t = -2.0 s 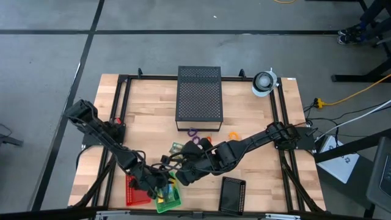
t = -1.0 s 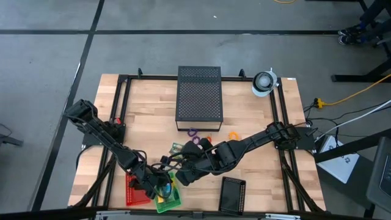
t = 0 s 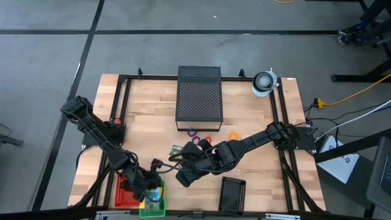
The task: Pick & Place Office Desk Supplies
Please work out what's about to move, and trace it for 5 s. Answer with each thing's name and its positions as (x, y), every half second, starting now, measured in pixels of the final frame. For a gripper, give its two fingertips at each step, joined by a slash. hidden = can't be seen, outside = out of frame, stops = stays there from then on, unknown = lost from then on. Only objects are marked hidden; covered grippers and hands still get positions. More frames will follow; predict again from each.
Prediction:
green plastic basket: (152, 198) (152, 198) (152, 198) (146, 198) (141, 198) stops
red plastic basket: (128, 190) (128, 190) (128, 190) (122, 190) (117, 189) stops
yellow and green crayon box: (152, 194) (152, 195) (152, 196) (146, 197) (140, 197) (137, 197) (138, 197) (139, 197) stops
yellow and green crayon box: (177, 155) (176, 153) (176, 152) (176, 152) (175, 153) (170, 161) (159, 182) (153, 196) (158, 189) (166, 177) (165, 177)
black binder clips: (129, 185) (129, 185) (129, 185) (124, 185) (119, 185) hidden hidden hidden hidden hidden hidden
robot's left gripper: (163, 184)/(163, 184) (159, 188)/(159, 188) (165, 188)/(165, 188) (160, 190)/(160, 190) (152, 190)/(152, 190) (144, 190)/(144, 190) (143, 189)/(143, 190) (136, 193)/(136, 193) (139, 199)/(139, 199) (150, 200)/(150, 200) (155, 196)/(155, 196)
robot's right gripper: (182, 163)/(185, 159) (181, 161)/(184, 156) (181, 159)/(184, 155) (181, 160)/(184, 155) (181, 160)/(184, 155) (171, 169)/(173, 165) (160, 192)/(163, 188) (155, 197)/(158, 195) (156, 193)/(159, 191) (164, 184)/(168, 181) (165, 184)/(169, 182)

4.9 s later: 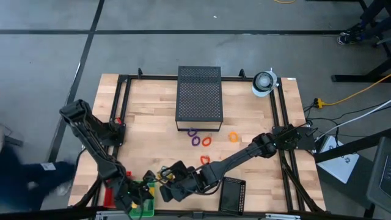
yellow and green crayon box: (142, 196) (136, 194) stops
yellow and green crayon box: (166, 176) (162, 179) (156, 185) (151, 190) (148, 193) (148, 195) (148, 195) (143, 194) stops
robot's left gripper: (156, 196)/(156, 196) (144, 195)/(144, 195) (136, 192)/(136, 192) (134, 193)/(134, 193) (135, 192)/(135, 192) (137, 190)/(137, 190) (138, 191)/(138, 191) (135, 193)/(135, 193) (135, 192)/(135, 192) (147, 186)/(147, 186) (172, 167)/(172, 167)
robot's right gripper: (165, 184)/(169, 182) (161, 187)/(165, 184) (155, 189)/(159, 187) (149, 192)/(153, 190) (149, 193)/(152, 191) (148, 195)/(151, 194) (149, 195)/(153, 194) (144, 192)/(151, 191) (140, 195)/(146, 192) (142, 189)/(147, 179) (184, 149)/(192, 142)

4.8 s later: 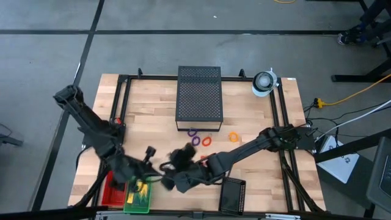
green plastic basket: (138, 194) (138, 194) (138, 194) (138, 194) (138, 194) (138, 194) (138, 194) (138, 194) (139, 194) (146, 193) (150, 187)
yellow and green crayon box: (134, 193) (134, 193) (134, 193) (134, 193) (134, 193) (134, 193) (134, 193) (134, 193) (135, 192) (143, 190) (147, 184)
yellow and green crayon box: (141, 194) (141, 194) (141, 194) (141, 194) (141, 194) (141, 194) (141, 194) (141, 194) (142, 194) (149, 193) (153, 188)
robot's left gripper: (160, 175)/(160, 175) (185, 151)/(185, 151) (188, 143)/(188, 143) (172, 168)/(172, 168) (160, 172)/(159, 178) (151, 170)/(147, 178) (133, 180)/(131, 184) (127, 189)/(127, 189) (129, 191)/(129, 191) (144, 185)/(144, 185) (151, 173)/(151, 173)
robot's right gripper: (161, 164)/(168, 154) (198, 147)/(205, 142) (185, 163)/(191, 158) (175, 166)/(176, 165) (165, 177)/(168, 169) stops

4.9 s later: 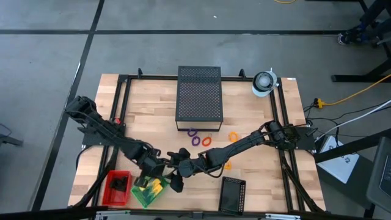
green plastic basket: (150, 189) (153, 178) (155, 167) (159, 152) (162, 132) (162, 124) stops
red plastic basket: (116, 188) (116, 188) (116, 188) (116, 188) (116, 188) (116, 188) (116, 188) (116, 188) (116, 188) (119, 187) (127, 177)
yellow and green crayon box: (147, 186) (149, 175) (152, 164) (156, 150) (160, 131) (159, 123) stops
yellow and green crayon box: (152, 190) (155, 179) (158, 167) (162, 152) (166, 132) (165, 123) stops
robot's left gripper: (152, 175)/(152, 175) (152, 169)/(152, 169) (157, 155)/(157, 155) (160, 139)/(160, 139) (158, 122)/(158, 122) (156, 120)/(156, 120) (148, 130)/(148, 131) (124, 156)/(124, 156) (118, 177)/(118, 177) (126, 174)/(126, 174) (138, 166)/(138, 166)
robot's right gripper: (165, 176)/(168, 167) (165, 177)/(168, 167) (165, 177)/(168, 167) (165, 180)/(168, 170) (167, 185)/(170, 174) stops

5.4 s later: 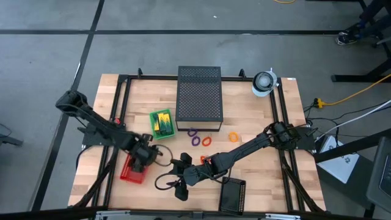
red plastic basket: (136, 167) (148, 156) (150, 157) stops
black binder clips: (137, 164) (151, 153) (153, 154) stops
robot's left gripper: (149, 157)/(149, 157) (163, 147)/(163, 147) (167, 152)/(166, 154) (176, 147)/(173, 152) (183, 147)/(182, 152) (165, 139)/(164, 144) (165, 139)/(164, 144) (166, 142)/(165, 147) (165, 145)/(164, 150) stops
robot's right gripper: (167, 183)/(169, 173) (167, 182)/(169, 172) (167, 185)/(169, 174) (165, 191)/(165, 179) (176, 175)/(178, 164) (224, 150)/(232, 142) (242, 143)/(248, 139) (227, 155)/(233, 150) (228, 161)/(233, 156) (228, 163)/(234, 158) (229, 159)/(230, 158)

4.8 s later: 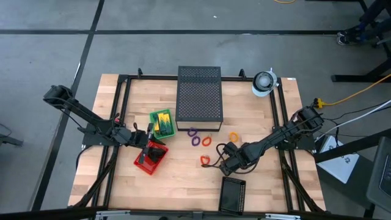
yellow-orange elastic band: hidden hidden (218, 170) (229, 196) stops
robot's right gripper: (229, 161)/(233, 157) (222, 155)/(223, 155) (221, 173)/(221, 173) (233, 196)/(233, 195) (228, 198)/(231, 190) (219, 173)/(222, 166) (222, 148)/(225, 141) (229, 144)/(232, 138) (230, 139)/(233, 133) (229, 136)/(229, 135) (219, 150)/(219, 150)

